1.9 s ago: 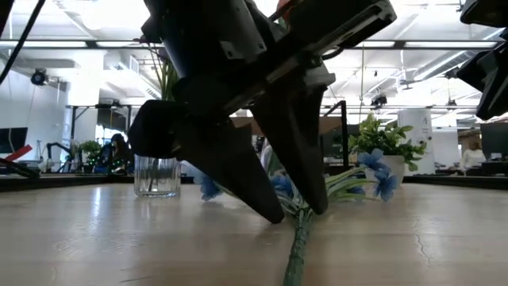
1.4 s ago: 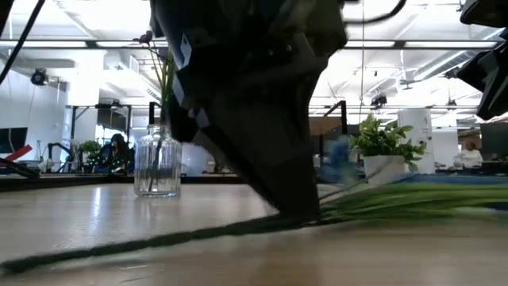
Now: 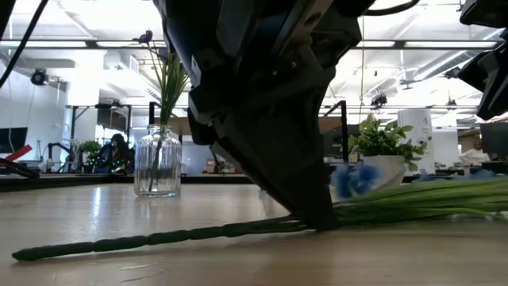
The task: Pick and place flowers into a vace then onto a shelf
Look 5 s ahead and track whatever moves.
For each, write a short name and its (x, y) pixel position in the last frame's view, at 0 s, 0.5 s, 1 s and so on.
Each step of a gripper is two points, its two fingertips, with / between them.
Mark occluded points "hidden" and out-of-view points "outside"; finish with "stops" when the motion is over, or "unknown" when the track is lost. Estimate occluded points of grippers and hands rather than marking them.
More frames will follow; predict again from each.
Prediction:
blue flower bunch: (349, 210) (363, 117) (336, 25) hidden hidden hidden (186, 3) (175, 5) (168, 9) (174, 13) (191, 14)
robot's left gripper: (312, 227)/(320, 228) (331, 150)/(332, 150) (299, 33)/(299, 33) outside outside outside outside outside outside (166, 23)/(166, 23) outside
robot's right gripper: (492, 114)/(484, 117) (495, 114)/(487, 118) (491, 102)/(484, 105) (489, 84)/(483, 89) (491, 95)/(485, 99) stops

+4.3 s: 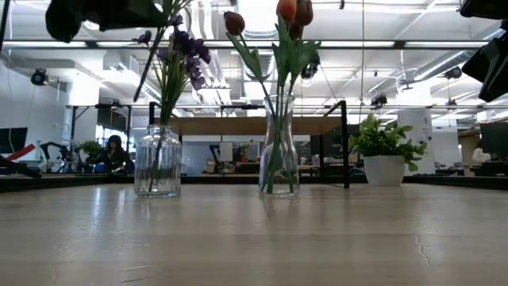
blue flower bunch: (167, 14) (184, 12) (202, 16) (252, 105) (261, 146) (259, 175) (257, 185) (253, 119) (249, 52) (246, 12) hidden
robot's left gripper: (166, 19)/(166, 19) (179, 16)/(179, 16) (157, 20)/(157, 20) (132, 108)/(132, 108) (53, 214)/(51, 214) (43, 219)/(16, 211) (15, 233)/outside outside (132, 132)/(132, 132) outside outside
robot's right gripper: (492, 95)/(486, 99) (490, 94)/(484, 98) (489, 96)/(484, 100) (489, 91)/(483, 95) (489, 93)/(483, 98) (490, 110)/(485, 114) (491, 118)/(486, 122) stops

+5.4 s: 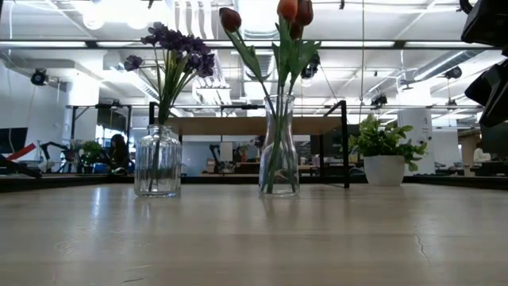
blue flower bunch: (151, 2) (167, 4) (167, 12) (155, 17) (162, 24) (164, 28) (169, 29) (180, 33) (184, 52) (186, 65) (185, 70)
robot's left gripper: outside outside (171, 24)/(171, 24) (152, 42)/(152, 42) (159, 58)/(159, 58) (162, 60)/(162, 60) (166, 62)/(166, 62) (174, 72)/(176, 71) (173, 72)/(184, 66) (186, 67)/(202, 56) (181, 65)/(193, 57)
robot's right gripper: (491, 121)/(486, 124) (491, 122)/(486, 125) (492, 122)/(487, 125) (491, 121)/(486, 125) (491, 127)/(486, 130) (492, 133)/(487, 136) (486, 131)/(481, 134) stops

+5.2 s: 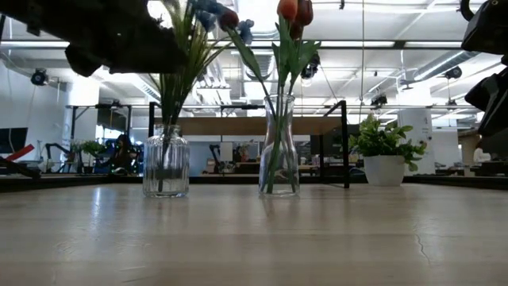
robot's left gripper: (177, 67)/(187, 60) (166, 91)/(173, 85) (140, 112)/(145, 106) (114, 87)/(116, 75) (107, 50)/(107, 31) (53, 70)/(49, 50) (29, 112)/(31, 106) (50, 98)/(50, 86) (59, 107)/(62, 95) stops
robot's right gripper: (489, 131)/(483, 134) (488, 131)/(483, 134) (488, 131)/(483, 134) (487, 131)/(481, 133) (486, 130)/(481, 133) (484, 122)/(479, 126) (400, 86)/(401, 91) (361, 79)/(363, 84) (336, 99)/(339, 105) (303, 114)/(314, 127) (270, 116)/(286, 127)

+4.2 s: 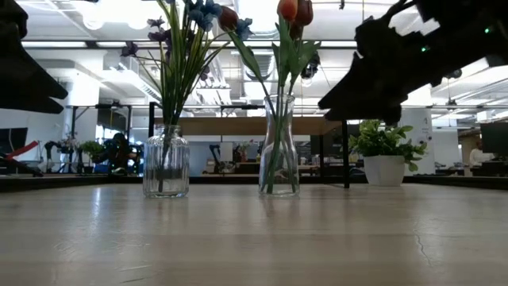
blue flower bunch: (186, 73) (186, 73) (186, 73) (186, 72) (185, 71) (185, 70) (190, 70) (195, 70) stops
tall glass vase: (279, 147) (279, 147) (279, 147) (280, 138) (281, 127) (283, 115) (292, 99) (302, 83) (300, 69) (297, 73) (287, 89)
red tulip bunch: (278, 81) (278, 81) (278, 81) (279, 73) (281, 64) (283, 54) (293, 44) (304, 34) (301, 24) (293, 29) (283, 44)
robot's left gripper: (59, 107)/(63, 95) (61, 108)/(65, 96) (58, 111)/(62, 98) (57, 111)/(62, 98) (58, 111)/(62, 98) (58, 111)/(62, 98) (60, 112)/(65, 100) (60, 112)/(65, 100) (65, 113)/(71, 102) (69, 112)/(74, 101) (69, 112)/(75, 101)
robot's right gripper: (321, 107)/(327, 116) (285, 112)/(299, 124) (267, 116)/(284, 127) (269, 119)/(281, 126) (270, 118)/(281, 124) (275, 91)/(284, 97) (288, 62)/(296, 69) (298, 60)/(306, 65) (289, 50)/(297, 55) (290, 55)/(299, 59) (272, 63)/(281, 67)

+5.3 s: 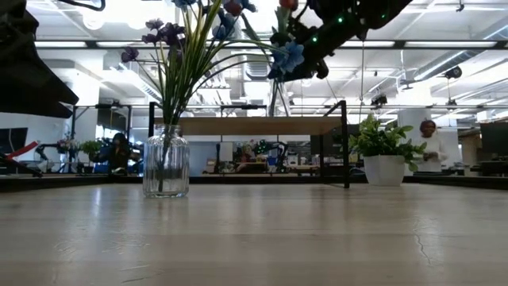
robot's left gripper: (69, 112)/(75, 101) (71, 113)/(76, 102) (72, 115)/(78, 104) (73, 115)/(79, 104) (73, 115)/(79, 104) (74, 110)/(76, 99) (111, 120)/(116, 114) (128, 134)/(137, 132) (138, 148)/(161, 147) (160, 153)/(186, 155) (162, 153)/(185, 155)
robot's right gripper: (270, 75)/(278, 78) (274, 79)/(283, 83) (274, 82)/(284, 86) (273, 82)/(286, 86) (285, 74)/(297, 78) (308, 48)/(317, 57) (351, 10)/(353, 26) (383, 4)/(381, 28) stops

